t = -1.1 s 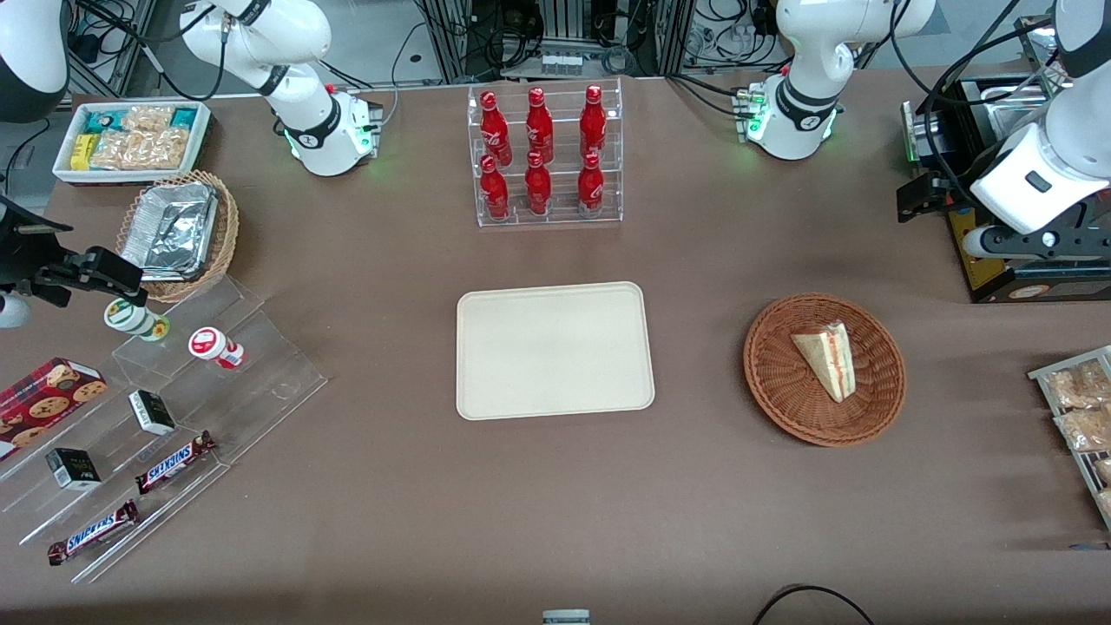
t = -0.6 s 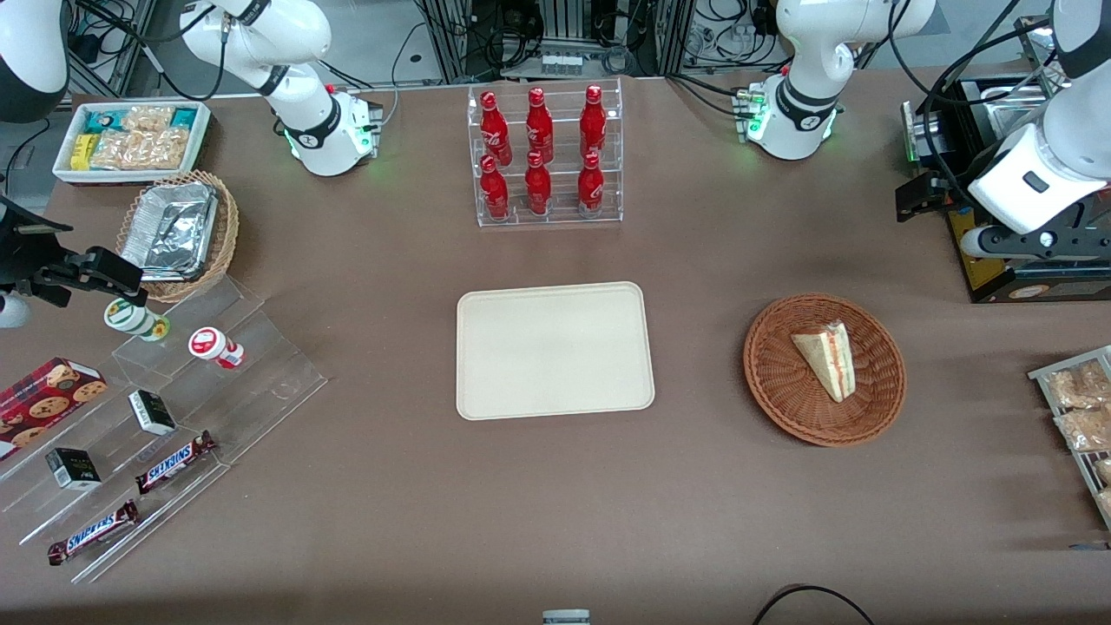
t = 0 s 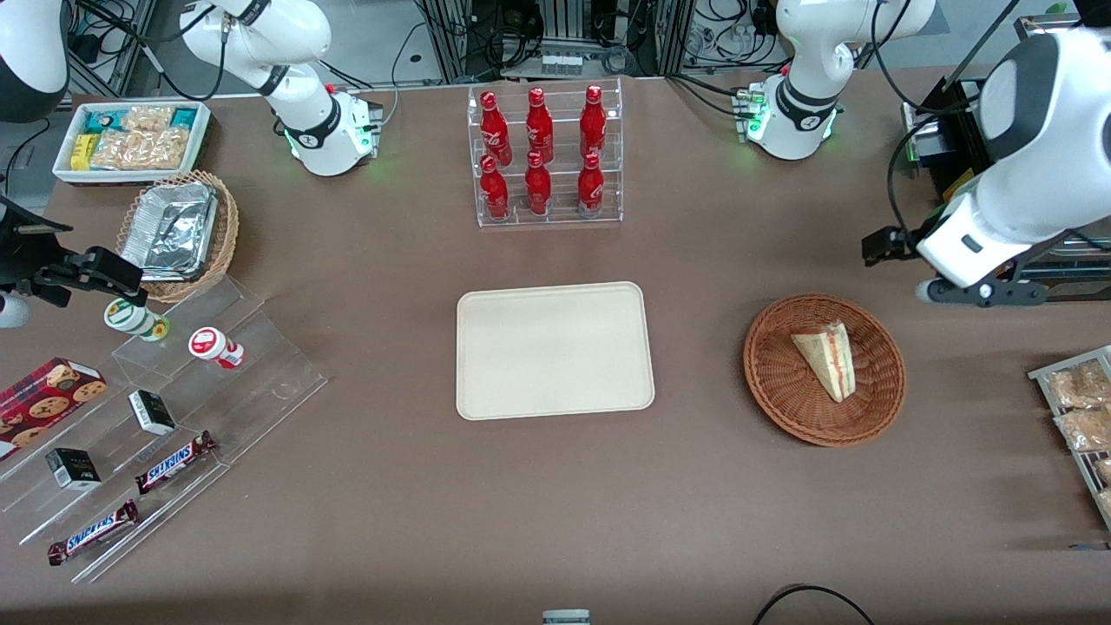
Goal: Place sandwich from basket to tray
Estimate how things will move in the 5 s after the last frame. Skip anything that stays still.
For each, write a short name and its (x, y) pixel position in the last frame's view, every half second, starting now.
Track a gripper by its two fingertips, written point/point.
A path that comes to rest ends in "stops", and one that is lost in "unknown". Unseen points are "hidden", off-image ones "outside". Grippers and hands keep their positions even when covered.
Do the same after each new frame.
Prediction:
triangular sandwich: (828, 358) (828, 358) (828, 358) (828, 358) (828, 358) (828, 358) (828, 358) (828, 358) (812, 354) (758, 349) (674, 344)
gripper: (871, 260)/(934, 261) (842, 299)/(899, 301) (830, 325)/(882, 323) (829, 341)/(874, 322) (827, 347)/(867, 323) (818, 353)/(856, 329) (812, 357)/(848, 333) (818, 350)/(833, 340) (822, 338)/(830, 334) (749, 324)/(756, 322) (661, 319)/(668, 318)

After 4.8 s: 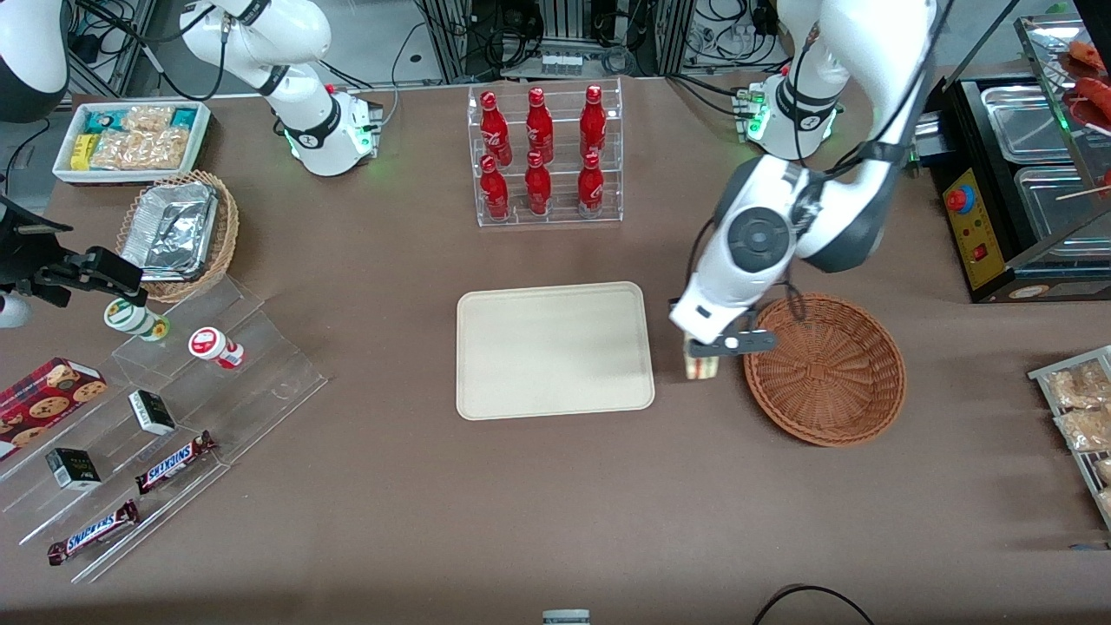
triangular sandwich: (703, 345) (624, 341) (570, 339) (558, 340) stops
gripper: (695, 318)/(703, 317) (608, 318)/(615, 318) (559, 318)/(566, 317) (555, 323)/(562, 321) (555, 323)/(562, 321) (538, 328)/(570, 321) (527, 312)/(575, 302) (555, 313)/(609, 310) (643, 317)/(701, 319) (741, 300)/(802, 308) (803, 272)/(867, 281)

